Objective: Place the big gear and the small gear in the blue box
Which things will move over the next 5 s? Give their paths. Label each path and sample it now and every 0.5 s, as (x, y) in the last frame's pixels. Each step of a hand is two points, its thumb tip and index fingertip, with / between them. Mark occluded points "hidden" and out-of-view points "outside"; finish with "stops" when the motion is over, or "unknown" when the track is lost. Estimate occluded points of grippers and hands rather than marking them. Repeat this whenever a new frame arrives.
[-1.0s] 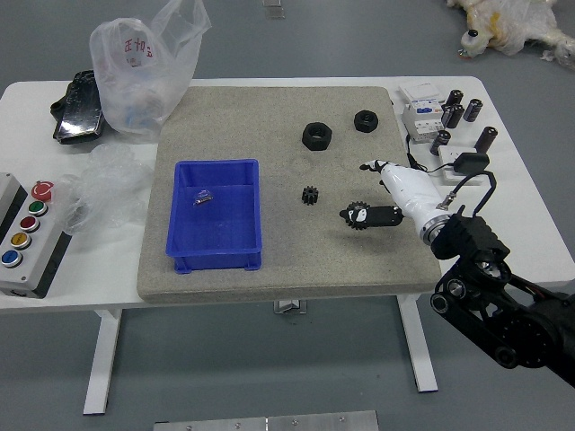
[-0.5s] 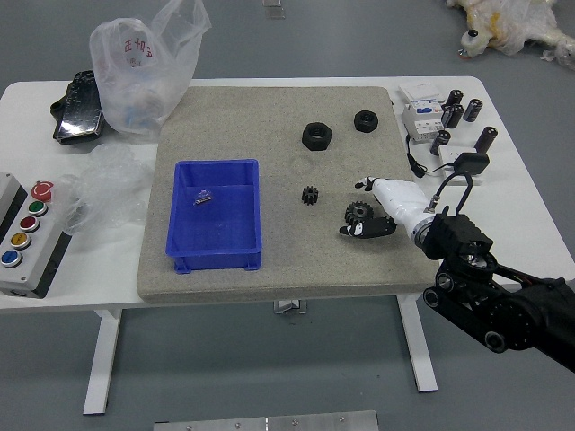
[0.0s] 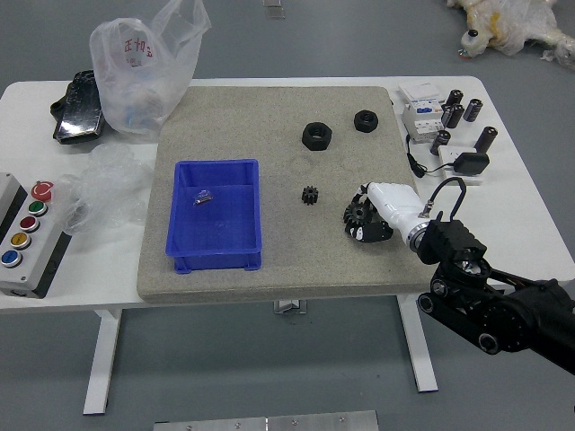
big black gear: (358, 215) (291, 183) (207, 207) (243, 239) stops
small black gear: (310, 195) hidden (310, 195) (310, 195) (310, 195) (310, 195) (310, 194) (310, 190) (293, 176) (254, 182) (234, 219)
white and black robot hand: (348, 230)/(353, 200) (281, 199)/(284, 167) (202, 225)/(196, 187) (203, 234)/(186, 165) (261, 163)/(266, 110) (300, 198)/(300, 163) (316, 204)/(312, 185) (319, 197)/(311, 180) (303, 182)/(294, 166) (261, 187)/(247, 159) (229, 221)/(209, 167)

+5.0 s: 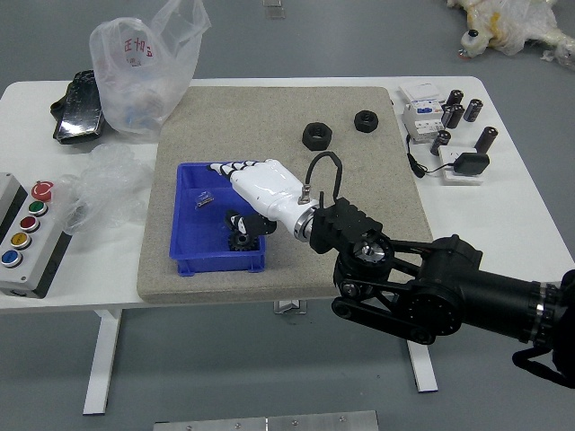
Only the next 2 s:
small black gear: (234, 219) (246, 212) stops
white and black robot hand: (229, 221)/(209, 167) (261, 172)/(268, 110) (386, 107)/(402, 71) (487, 89)/(479, 68) (530, 105)/(499, 65)

